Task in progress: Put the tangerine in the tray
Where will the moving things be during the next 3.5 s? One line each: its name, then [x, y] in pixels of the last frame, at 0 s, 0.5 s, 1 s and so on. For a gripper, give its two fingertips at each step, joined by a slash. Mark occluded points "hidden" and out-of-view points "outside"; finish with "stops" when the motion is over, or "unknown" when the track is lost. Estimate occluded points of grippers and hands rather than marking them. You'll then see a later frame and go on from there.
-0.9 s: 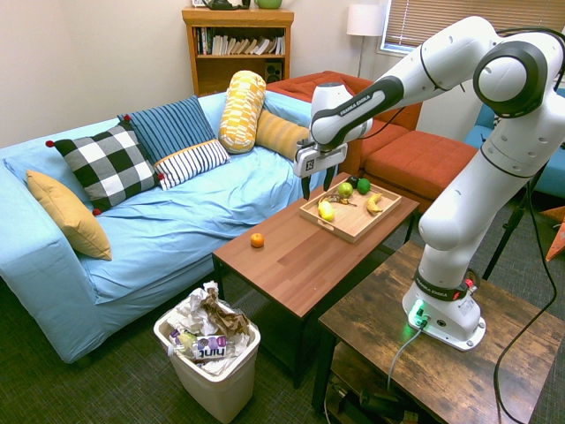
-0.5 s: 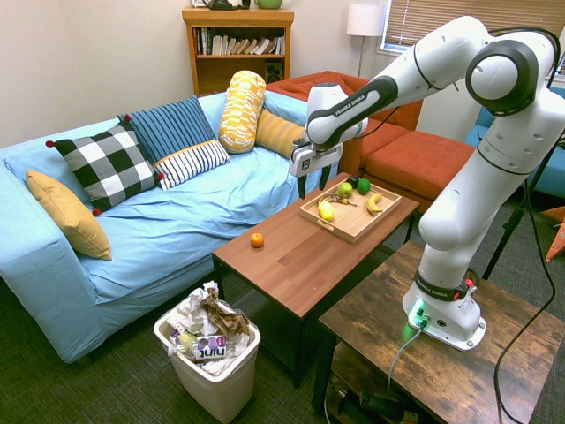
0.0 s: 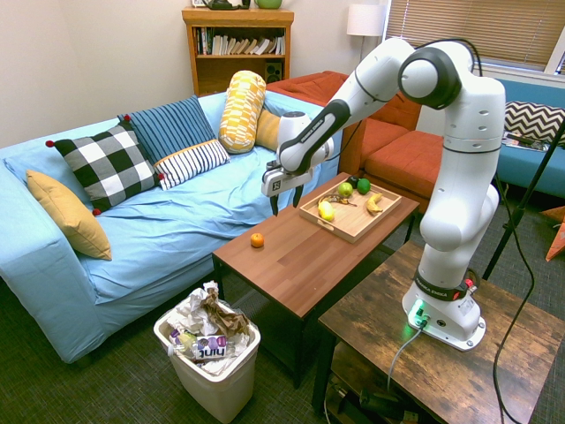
small orange tangerine: [257, 240] [257, 240] [257, 240] [257, 240] [256, 235] [292, 210] [328, 185] [346, 196]
robot gripper: [275, 216]/[295, 207] [255, 232]/[274, 224] [248, 244]/[267, 236] [249, 246]/[266, 239] [252, 240]/[262, 235] [287, 214]/[298, 211] [322, 188]/[333, 187] [340, 198]/[352, 197]

